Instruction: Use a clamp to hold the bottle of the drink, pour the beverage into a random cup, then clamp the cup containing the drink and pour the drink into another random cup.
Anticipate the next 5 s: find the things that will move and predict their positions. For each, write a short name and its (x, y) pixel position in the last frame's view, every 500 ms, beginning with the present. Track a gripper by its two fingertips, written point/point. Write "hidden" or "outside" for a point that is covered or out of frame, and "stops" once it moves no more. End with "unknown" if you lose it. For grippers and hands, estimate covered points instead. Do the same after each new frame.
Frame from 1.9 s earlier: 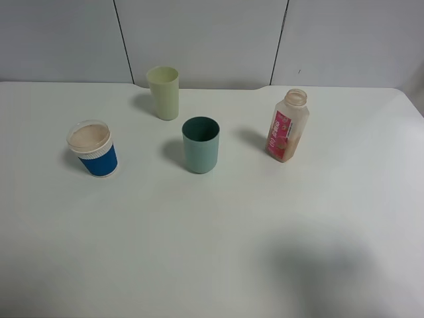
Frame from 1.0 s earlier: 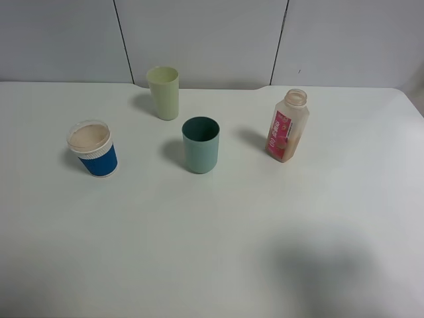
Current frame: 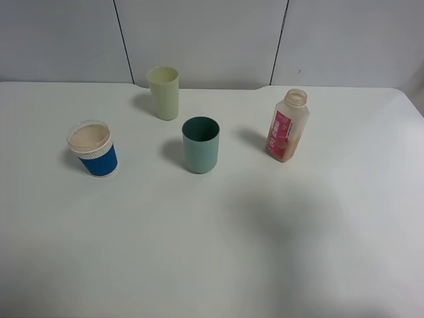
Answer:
black robot gripper: outside outside (376, 109)/(412, 95) (368, 130)/(415, 103) (351, 156)/(403, 116) (328, 162)/(374, 126) (301, 167)/(341, 133) (289, 162)/(328, 132) (282, 158)/(319, 130) (275, 152)/(311, 126) (270, 146)/(305, 121)

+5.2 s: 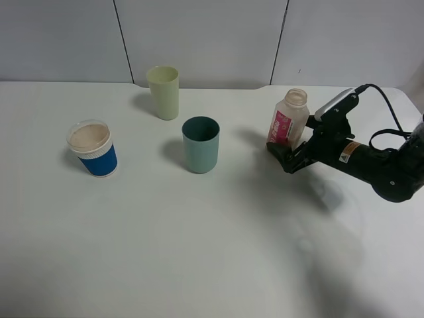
clear drink bottle with pink label: (288, 127) (288, 127) (288, 127) (286, 125) (286, 125) (285, 124) (284, 123) (282, 121) (282, 105) (288, 84) (277, 72)
black robot gripper: (267, 144)/(302, 119) (258, 149)/(293, 124) (249, 152)/(285, 127) (249, 149)/(284, 125) (251, 146)/(284, 127) (253, 144)/(282, 126) (254, 141)/(281, 126) (252, 139)/(278, 125) (250, 127)/(276, 112) (254, 111)/(279, 96) (248, 103)/(272, 88)

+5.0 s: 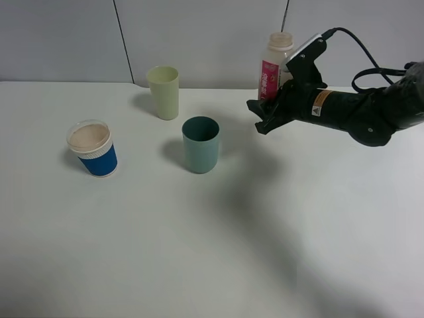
clear drink bottle with pink label: (276, 71) (257, 77) (252, 74) (247, 77) (234, 70) (232, 77) (233, 77) (236, 75) (237, 77) (238, 79) (241, 85)
black robot gripper: (247, 102)/(272, 87) (237, 110)/(262, 92) (236, 108)/(259, 88) (236, 111)/(257, 89) (229, 105)/(248, 81) (229, 112)/(247, 88) (233, 112)/(249, 88) (236, 109)/(251, 85) (237, 111)/(252, 86) (239, 113)/(252, 88) (242, 116)/(254, 90)

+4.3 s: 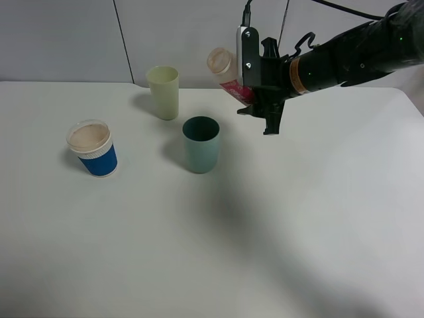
clear drink bottle with pink label: (237, 77) (240, 83) (243, 88) (244, 92) (242, 95) (240, 97) stops
black robot gripper: (237, 112)/(252, 87) (241, 115)/(253, 89) (245, 118)/(255, 92) (247, 119)/(255, 93) (246, 119)/(254, 93) (246, 119)/(252, 92) (246, 119)/(251, 91) (248, 118)/(250, 91) (251, 117)/(250, 90) stops

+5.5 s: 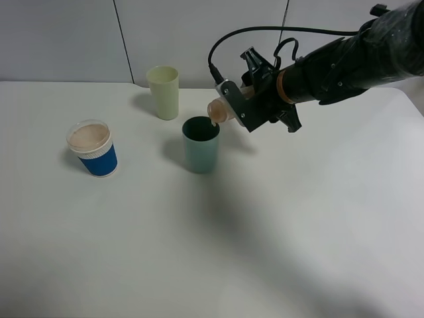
clear drink bottle with pink label: (242, 100) (241, 100) (238, 101) (233, 101) (232, 96) (232, 97) (233, 97) (233, 97) (232, 95) (230, 91) (230, 91)
black robot gripper: (256, 115)/(250, 88) (255, 116)/(250, 89) (252, 117)/(247, 90) (246, 118)/(243, 91) (247, 111)/(241, 85) (248, 111)/(240, 85) (249, 110)/(240, 85) (250, 109)/(239, 84) (249, 107)/(238, 81) (248, 101)/(235, 76) (248, 100)/(234, 76)

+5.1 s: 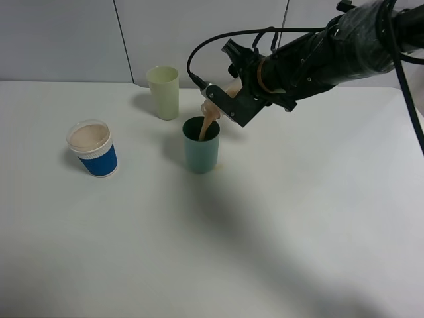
clear drink bottle with pink label: (230, 91) (229, 91) (228, 92) (226, 92) (223, 93) (221, 92) stops
black robot gripper: (248, 99)/(234, 76) (248, 99)/(233, 76) (246, 99)/(232, 76) (244, 99)/(230, 76) (241, 99)/(227, 76) (239, 98)/(224, 75) (238, 94)/(223, 73) (236, 91)/(220, 71) stops

